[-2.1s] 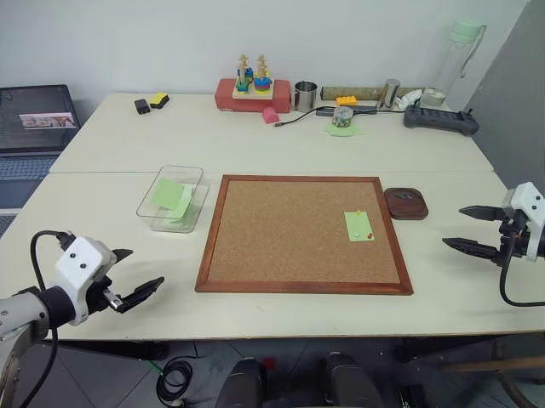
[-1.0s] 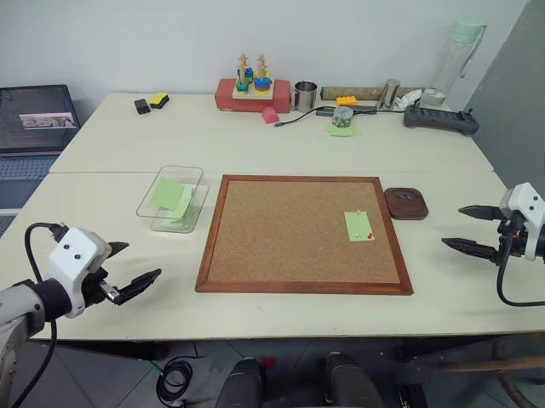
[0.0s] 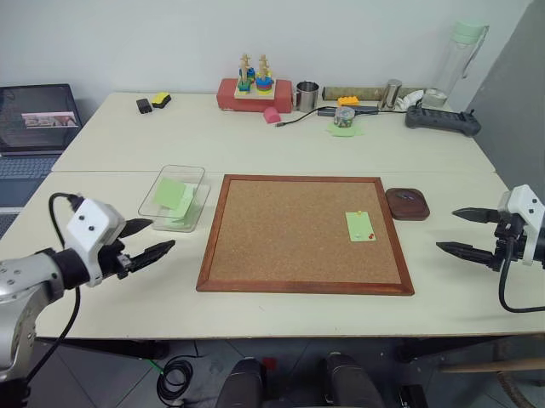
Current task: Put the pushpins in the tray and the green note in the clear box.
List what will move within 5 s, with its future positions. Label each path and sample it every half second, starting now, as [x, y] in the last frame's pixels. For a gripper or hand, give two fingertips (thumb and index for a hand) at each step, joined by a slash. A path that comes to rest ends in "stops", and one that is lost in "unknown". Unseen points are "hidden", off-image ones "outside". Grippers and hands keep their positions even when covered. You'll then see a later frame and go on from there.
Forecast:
yellow pushpin: [360, 212] [357, 211] [357, 211] [356, 211] [355, 210] [356, 207] [358, 197] hidden hidden [398, 202] hidden
left gripper: [175, 241]/[153, 221] [266, 233]/[260, 227] [307, 234]/[305, 232] stops
right gripper: [436, 243]/[451, 212] [409, 243]/[424, 210] [366, 224]/[384, 196] [347, 216]/[361, 195] [349, 214]/[357, 203] [352, 209]/[354, 206] [364, 195]/[365, 193] [397, 189]/[400, 186] [392, 201]/[399, 196] [377, 232]/[384, 216] [361, 242]/[366, 226]
hand on the right: outside outside outside outside outside [2, 197]/[19, 185] [1, 198]/[17, 186] [0, 199]/[11, 189] stops

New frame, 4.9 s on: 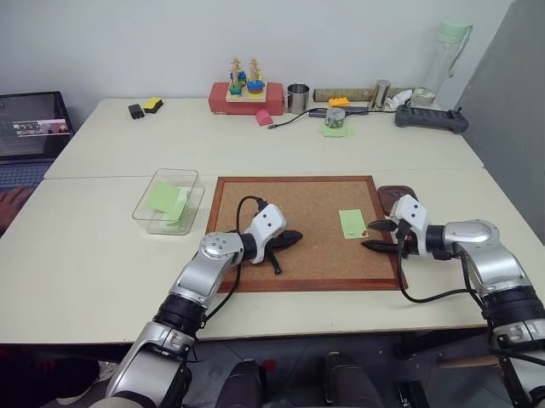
red pushpin: [364, 232] [364, 232] [364, 229] hidden hidden hidden hidden hidden [413, 203] [413, 203] hidden
white pushpin: [351, 233] [351, 233] [351, 233] [351, 233] [351, 233] [351, 233] [351, 233] [350, 233] [349, 232] [344, 218] [339, 201]
green paper note: [353, 224] [353, 224] [352, 223] [352, 223] [352, 224] [352, 224] [352, 224] [351, 223] [351, 223] [346, 207] [341, 189]
left gripper: [303, 235]/[301, 234] [302, 235]/[301, 234] [302, 235]/[301, 234] [302, 235]/[301, 234] [302, 235]/[301, 234] [302, 235]/[300, 234] [301, 235]/[300, 234] [301, 235]/[300, 234] [301, 235]/[300, 234] [302, 231]/[300, 229] [305, 218]/[302, 218]
right gripper: [360, 243]/[367, 225] [362, 235]/[364, 230] [362, 230]/[364, 227] [376, 208]/[377, 204] [388, 196]/[394, 193] [375, 209]/[389, 198] [354, 237]/[364, 216] [350, 235]/[357, 222] [346, 234]/[349, 227] [340, 219]/[341, 216] [336, 202]/[336, 199]
hand on the right: [0, 201]/[7, 192] [0, 193]/[21, 184] [0, 197]/[21, 185] [0, 198]/[20, 185] [1, 193]/[20, 185] outside outside outside outside outside outside

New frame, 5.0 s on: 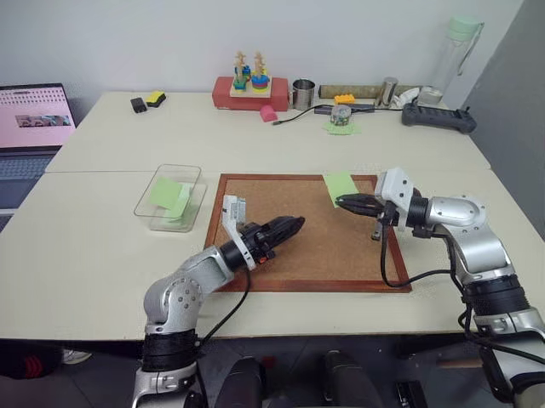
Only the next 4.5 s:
white pushpin: [339, 201] [330, 200] [323, 205] [320, 210] hidden hidden hidden hidden hidden [417, 209]
green paper note: [341, 189] [330, 183] [324, 186] [323, 187] [313, 186] [304, 186] [298, 188] [283, 179] [218, 169] [153, 172]
left gripper: [305, 218]/[302, 218] [323, 185]/[320, 189] [328, 178]/[325, 183] [328, 182]/[327, 184] [318, 181]/[317, 182] [308, 180]/[306, 181] [302, 182]/[300, 182] [286, 173]/[285, 174] [221, 164]/[219, 164] [157, 167]/[154, 167]
right gripper: [336, 202]/[336, 199] [325, 201]/[326, 197] [318, 207]/[319, 203] [321, 210]/[322, 205] [350, 203]/[351, 199] [378, 195]/[380, 192] [392, 199]/[400, 193] [383, 192]/[403, 176] [356, 185]/[373, 153] [327, 192]/[335, 150]

